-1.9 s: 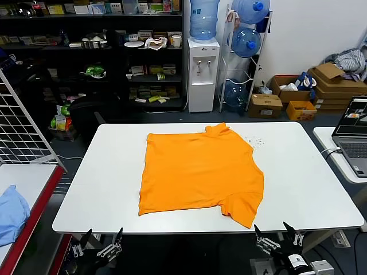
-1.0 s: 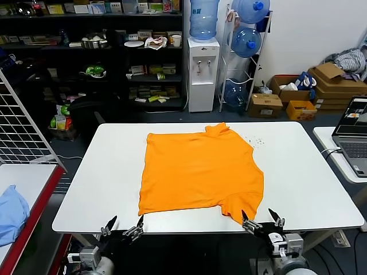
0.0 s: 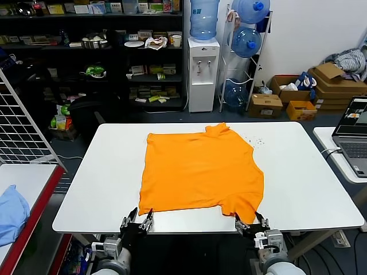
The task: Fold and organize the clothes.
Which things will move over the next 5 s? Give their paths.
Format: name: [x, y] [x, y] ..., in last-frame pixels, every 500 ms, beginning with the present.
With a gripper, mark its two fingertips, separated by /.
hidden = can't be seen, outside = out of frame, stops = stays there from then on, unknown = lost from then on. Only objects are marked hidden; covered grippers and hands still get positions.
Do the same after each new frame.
orange T-shirt: [202, 173] [203, 172] [204, 177] [206, 184] [206, 173] [205, 169] stops
robot's left gripper: [138, 208]/[152, 209] [145, 210]/[147, 210] [143, 211]/[144, 211] [145, 212]/[146, 213] [148, 189]/[150, 189] [148, 169]/[150, 169] [138, 168]/[151, 169] [136, 187]/[157, 188] [136, 193]/[156, 193] [143, 194]/[153, 194] [147, 193]/[148, 193]
robot's right gripper: [253, 210]/[236, 211] [248, 210]/[245, 211] [257, 214]/[255, 215] [260, 207]/[258, 207] [253, 179]/[251, 179] [245, 160]/[241, 161] [254, 156]/[238, 158] [269, 172]/[248, 176] [273, 181]/[252, 184] [266, 185]/[257, 186] [265, 184]/[263, 184]

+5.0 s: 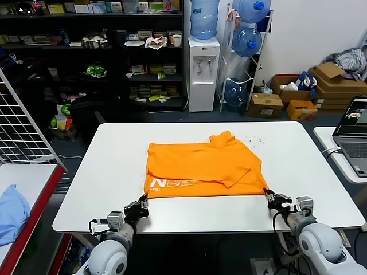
orange T-shirt: [205, 169] [206, 178] [208, 186] [210, 194] stops
robot's left gripper: [147, 193]/[148, 193] [142, 199]/[144, 199] [146, 220]/[148, 220] [137, 207]/[152, 208] [136, 175]/[156, 176] [139, 162]/[157, 161] [144, 161]/[162, 161] [149, 163]/[159, 163] [153, 162]/[154, 162] [151, 160]/[152, 160] [150, 161]/[151, 161]
robot's right gripper: [265, 184]/[263, 184] [271, 198]/[270, 198] [279, 211]/[274, 212] [283, 184]/[262, 186] [270, 150]/[248, 150] [250, 145]/[231, 145] [245, 147]/[226, 147] [239, 149]/[226, 149] [234, 150]/[232, 150] [239, 148]/[238, 148] [248, 152]/[246, 152]

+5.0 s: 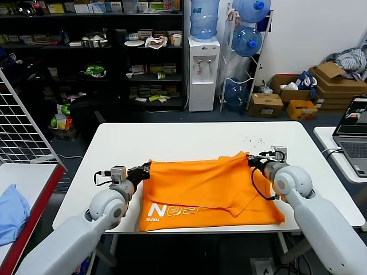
orange T-shirt: [210, 195] [212, 203] [213, 205] [215, 207] [215, 207] [215, 207] [206, 205] [189, 202] [159, 199] [119, 194] [136, 197]
robot's left gripper: [150, 161]/[151, 161] [155, 177]/[156, 177] [151, 189]/[158, 190] [139, 194]/[159, 198] [136, 202]/[157, 205] [143, 208]/[157, 210] [150, 208]/[152, 209] [140, 194]/[142, 195] [91, 183]/[93, 183] [55, 168]/[57, 168] [105, 181]/[107, 181]
robot's right gripper: [248, 152]/[246, 152] [254, 166]/[253, 166] [262, 176]/[254, 177] [274, 177]/[253, 179] [276, 180]/[252, 182] [278, 181]/[254, 183] [279, 183]/[255, 184] [275, 183]/[251, 184] [267, 182]/[244, 183] [265, 182]/[243, 184] [272, 185]/[248, 186]

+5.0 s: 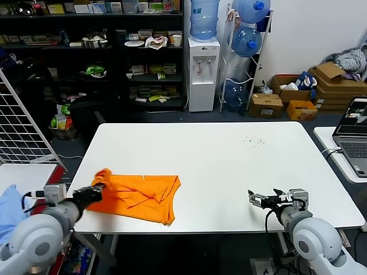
orange T-shirt: [136, 197] [142, 197] [144, 197] [144, 198] [144, 198] [144, 198] [144, 198] [145, 198] [144, 196] [129, 190] [95, 184]
robot's left gripper: [105, 181]/[107, 181] [142, 183]/[144, 183] [150, 178]/[154, 178] [139, 179]/[156, 177] [116, 179]/[135, 181] [106, 183]/[123, 185] [108, 186]/[125, 188] [117, 187]/[123, 188] [122, 181]/[123, 181] [108, 171]/[110, 171] [71, 163]/[73, 163]
robot's right gripper: [272, 185]/[248, 186] [271, 189]/[248, 189] [270, 190]/[247, 190] [270, 190]/[247, 190] [270, 192]/[247, 191] [270, 192]/[247, 191] [272, 191]/[249, 191] [272, 190]/[249, 190] [273, 188]/[249, 187] [271, 180]/[247, 181] [266, 177]/[244, 179]

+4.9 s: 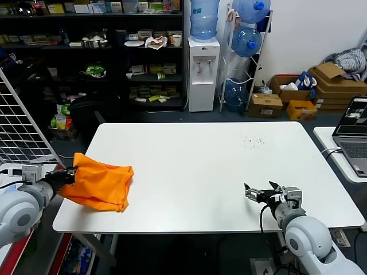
orange T-shirt: [97, 184] [85, 181] [95, 184] [151, 180] [172, 180] [194, 180] [215, 179] stops
robot's left gripper: [77, 165]/[79, 165] [65, 158]/[67, 158] [82, 165]/[84, 165] [168, 165]/[169, 165] [222, 163]/[224, 163] [236, 161]/[238, 161] [228, 154]/[240, 152] [152, 149]/[171, 147] [108, 187]/[133, 189] [96, 212]/[124, 215] [96, 223]/[124, 226]
robot's right gripper: [267, 177]/[244, 179] [265, 176]/[242, 178] [265, 178]/[242, 180] [274, 183]/[250, 182] [279, 183]/[255, 181] [282, 183]/[258, 181] [289, 175]/[263, 176] [294, 174]/[267, 177] [292, 191]/[264, 195] [297, 209]/[267, 211] [305, 219]/[275, 218]

